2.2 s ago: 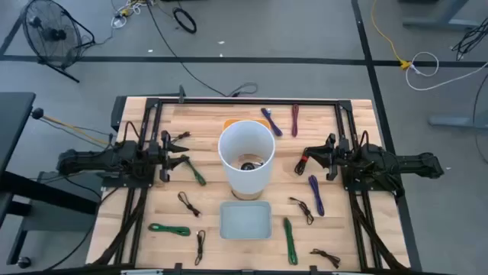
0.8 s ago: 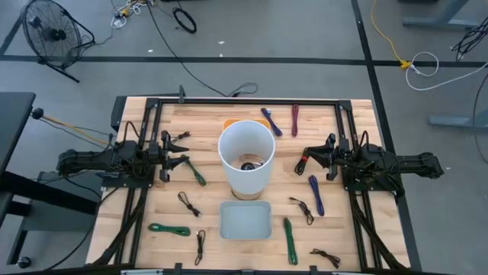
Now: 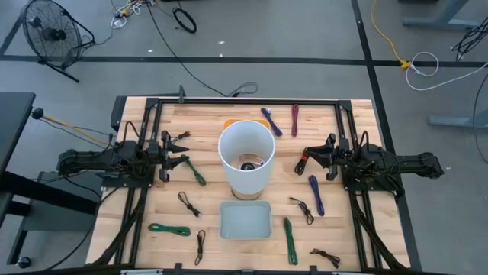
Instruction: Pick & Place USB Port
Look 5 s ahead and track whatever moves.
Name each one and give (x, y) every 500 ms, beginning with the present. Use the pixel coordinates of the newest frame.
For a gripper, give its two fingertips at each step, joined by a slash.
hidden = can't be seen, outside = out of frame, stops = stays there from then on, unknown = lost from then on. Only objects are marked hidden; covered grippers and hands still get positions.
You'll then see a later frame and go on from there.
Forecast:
robot's left gripper: (189, 150)/(189, 157) (189, 150)/(189, 157) (188, 150)/(188, 157) (185, 141)/(185, 147) (177, 130)/(179, 137) (178, 133)/(180, 140) stops
robot's right gripper: (307, 152)/(307, 149) (308, 152)/(308, 148) (316, 138)/(316, 135) (329, 112)/(331, 108) (314, 99)/(319, 97) (299, 113)/(302, 110) (297, 120)/(303, 117) (293, 123)/(303, 118) (290, 126)/(299, 121) (291, 128)/(299, 124) (297, 125)/(297, 125)

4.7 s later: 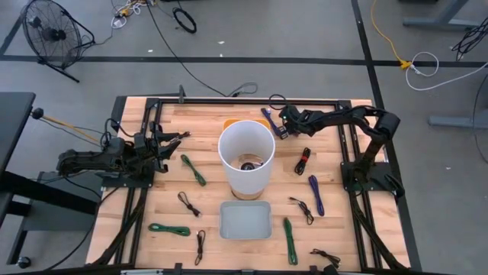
dark red coiled cable: (294, 121) (294, 118) (284, 110) (262, 118) (241, 126) hidden hidden hidden hidden hidden hidden
robot's right gripper: (293, 128)/(297, 126) (297, 124)/(297, 124) (286, 119)/(287, 119) (265, 128)/(265, 128) (250, 131)/(250, 131) (250, 133)/(251, 130) (254, 124)/(257, 119) (279, 115)/(284, 111) (284, 123)/(288, 119) (279, 128)/(285, 123) (276, 134)/(283, 127)

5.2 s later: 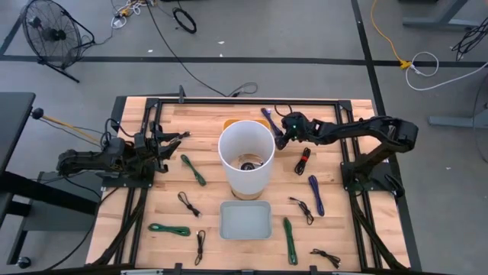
blue coiled cable: (271, 122) (271, 122) (271, 122) (271, 122) (271, 122) (276, 117) (267, 119) (256, 124) (246, 127) stops
robot's right gripper: (275, 134)/(282, 128) (275, 135)/(282, 129) (273, 135)/(280, 129) (275, 134)/(282, 128) (274, 135)/(281, 130) (281, 128)/(282, 128) (284, 118)/(285, 117) (269, 135)/(270, 134) (258, 139)/(259, 138) (258, 137)/(258, 136) (258, 135)/(260, 132)

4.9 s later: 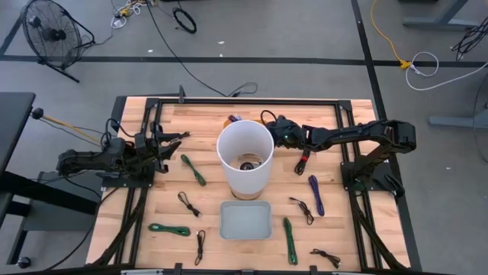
robot's right gripper: (258, 136)/(259, 135) (258, 135)/(262, 128) (278, 136)/(283, 129) (305, 155)/(311, 150) (305, 160)/(311, 155) (305, 160)/(312, 156) (300, 162)/(306, 159) (304, 155)/(310, 153) (305, 154)/(307, 153) (309, 152)/(317, 148) (304, 150)/(312, 146)

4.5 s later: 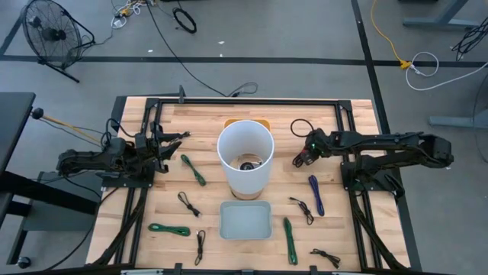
black cable with red strap: (303, 157) (301, 155) (300, 154) (304, 154) (310, 150) (305, 170) (293, 203) (275, 224) (262, 224) (251, 220) (241, 217)
robot's right gripper: (309, 152)/(317, 148) (304, 150)/(312, 146) (301, 150)/(308, 147) (305, 147)/(305, 147) (307, 141)/(307, 140) (300, 165)/(300, 164) (288, 196)/(288, 195) (268, 222)/(268, 221) (248, 221)/(248, 220) (246, 221)/(246, 220) (247, 224)/(244, 215)

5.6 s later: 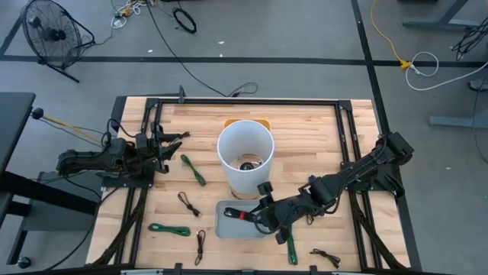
blue coiled cable: (316, 196) (316, 196) (316, 196) (316, 196) (316, 196) (316, 196) (316, 196) (316, 196) (307, 181) (294, 154) (276, 132)
robot's right gripper: (254, 221)/(251, 213) (285, 196)/(286, 190) (307, 176)/(310, 172) (312, 181)/(316, 178) (314, 192)/(318, 189) (317, 200)/(321, 198) (317, 205)/(321, 203) (317, 205)/(322, 203) (318, 197)/(318, 197) (304, 165)/(304, 165) (275, 136)/(275, 136)

